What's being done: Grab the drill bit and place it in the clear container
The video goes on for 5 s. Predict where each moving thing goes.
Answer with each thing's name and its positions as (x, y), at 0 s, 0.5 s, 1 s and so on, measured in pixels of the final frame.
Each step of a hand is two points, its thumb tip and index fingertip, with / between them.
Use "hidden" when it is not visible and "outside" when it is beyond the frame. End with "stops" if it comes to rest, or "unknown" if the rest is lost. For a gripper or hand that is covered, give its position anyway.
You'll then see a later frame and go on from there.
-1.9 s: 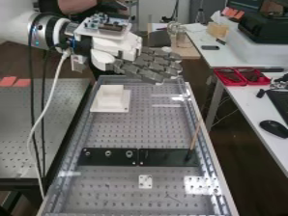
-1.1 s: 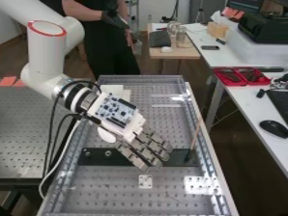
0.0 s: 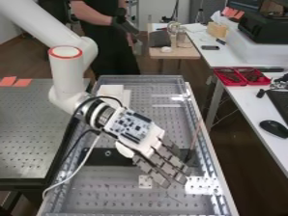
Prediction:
five-fingered robot hand: (164, 144)/(179, 153) (165, 144)/(176, 148) (165, 144)/(176, 147) (166, 144)/(177, 147) (167, 143)/(177, 145) (167, 143)/(178, 143) stops

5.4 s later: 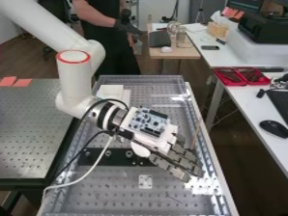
thin metal drill bit: hidden hidden hidden hidden (158, 81) (160, 76) (163, 86) (164, 96) (165, 102) stops
five-fingered robot hand: (168, 143)/(178, 143) (168, 143)/(178, 143) (168, 136)/(177, 137) (164, 109)/(173, 110) (155, 73)/(162, 74) (158, 69)/(164, 70) (161, 78)/(167, 79) (162, 81)/(175, 80) (161, 72)/(179, 71) (156, 55)/(174, 53) (151, 39)/(169, 37)

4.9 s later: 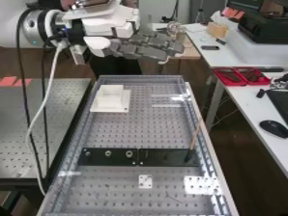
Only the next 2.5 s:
five-fingered robot hand: (152, 41)/(170, 39) (148, 30)/(167, 27) (144, 19)/(166, 14) (146, 19)/(166, 15) (142, 14)/(162, 9) (131, 13)/(152, 7)

